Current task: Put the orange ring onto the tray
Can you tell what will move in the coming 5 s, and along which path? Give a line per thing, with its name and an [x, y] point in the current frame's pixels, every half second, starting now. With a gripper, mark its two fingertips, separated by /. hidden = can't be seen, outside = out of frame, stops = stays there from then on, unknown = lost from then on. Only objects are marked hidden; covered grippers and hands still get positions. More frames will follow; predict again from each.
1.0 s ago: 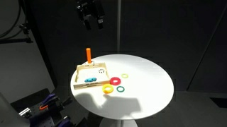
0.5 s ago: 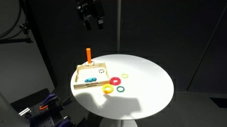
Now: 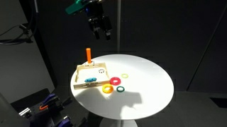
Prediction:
orange ring: [107, 89] [107, 89] [107, 89] [107, 89] [107, 89] [107, 89] [107, 89] [107, 89] [108, 89] [108, 89] [107, 80]
gripper: [108, 41]/[99, 40] [112, 59]/[104, 56] [112, 73]/[105, 68] [111, 75]/[104, 70] [111, 85]/[104, 79] [111, 94]/[105, 87] [113, 94]/[106, 88] [113, 93]/[107, 88] [113, 96]/[108, 91] [112, 92]/[111, 91] [115, 82]/[113, 81]

